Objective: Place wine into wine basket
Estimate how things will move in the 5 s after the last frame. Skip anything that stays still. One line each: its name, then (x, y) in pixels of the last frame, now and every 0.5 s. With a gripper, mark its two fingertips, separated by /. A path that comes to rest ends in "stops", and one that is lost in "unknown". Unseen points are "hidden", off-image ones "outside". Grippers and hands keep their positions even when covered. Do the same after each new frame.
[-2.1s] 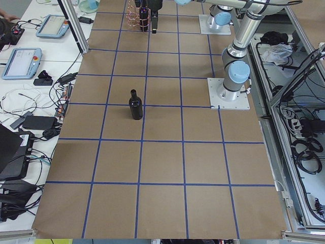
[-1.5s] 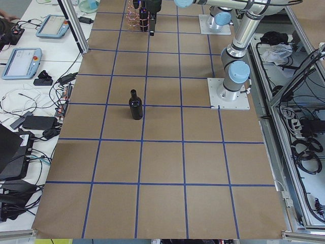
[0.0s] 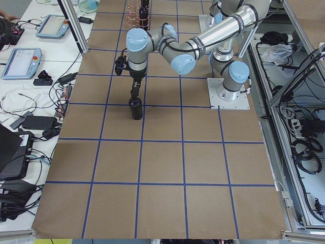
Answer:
dark wine bottle: (136, 106) (136, 106) (136, 106) (136, 106) (136, 106) (136, 106) (136, 107) (136, 107) (138, 96) (141, 80) (146, 58)
robot's left gripper: (137, 94)/(140, 80) (133, 100)/(137, 87) (133, 100)/(136, 89) (134, 102)/(136, 92) (133, 101)/(135, 91) (132, 100)/(134, 92) (133, 100)/(134, 93) (133, 99)/(134, 95) (134, 95)/(135, 90) (139, 70)/(139, 66) (145, 46)/(145, 42)

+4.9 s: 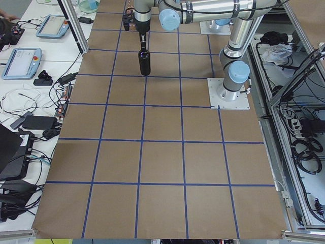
dark wine bottle: (144, 60) (151, 49) (161, 46) (169, 46) (171, 48) (171, 48) (170, 48) (170, 48) (171, 48) stops
robot's left gripper: (144, 49)/(143, 46) (152, 37)/(151, 34) (164, 35)/(162, 32) (170, 36)/(168, 33) (171, 38)/(170, 35) stops

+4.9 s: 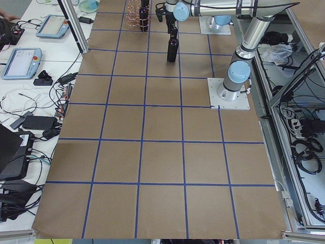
dark wine bottle: (173, 48) (172, 48) (172, 48) (172, 48) (172, 48) (172, 48) (172, 48) (171, 46) (169, 41) (165, 34) (159, 24)
robot's left gripper: (171, 39)/(170, 35) (170, 36)/(166, 27) (162, 33)/(160, 23) (156, 36)/(153, 26) (154, 42)/(153, 32) (154, 52)/(155, 40) (156, 54)/(157, 43) (157, 55)/(158, 44) (158, 55)/(158, 43) (159, 53)/(159, 41) (162, 52)/(161, 40)
robot's right gripper: outside outside outside outside (163, 8)/(167, 1) (170, 27)/(173, 20) (174, 37)/(175, 31) (174, 39)/(175, 35) (173, 37)/(173, 34) (168, 17)/(169, 14) outside

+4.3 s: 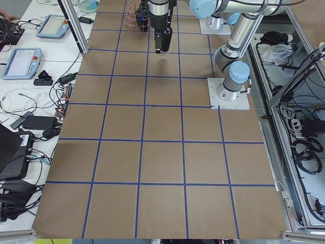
dark wine bottle: (167, 37) (160, 27) (154, 18) (148, 8) (147, 8) (145, 8) (144, 9) stops
robot's left gripper: (158, 53)/(158, 42) (161, 52)/(160, 40) (163, 52)/(162, 40) (164, 52)/(163, 40) (164, 52)/(163, 40) (165, 52)/(163, 40) (167, 43)/(163, 32) (165, 39)/(160, 29) (160, 38)/(157, 28) stops
robot's right gripper: (169, 26)/(170, 23) outside outside outside outside outside outside outside outside outside outside

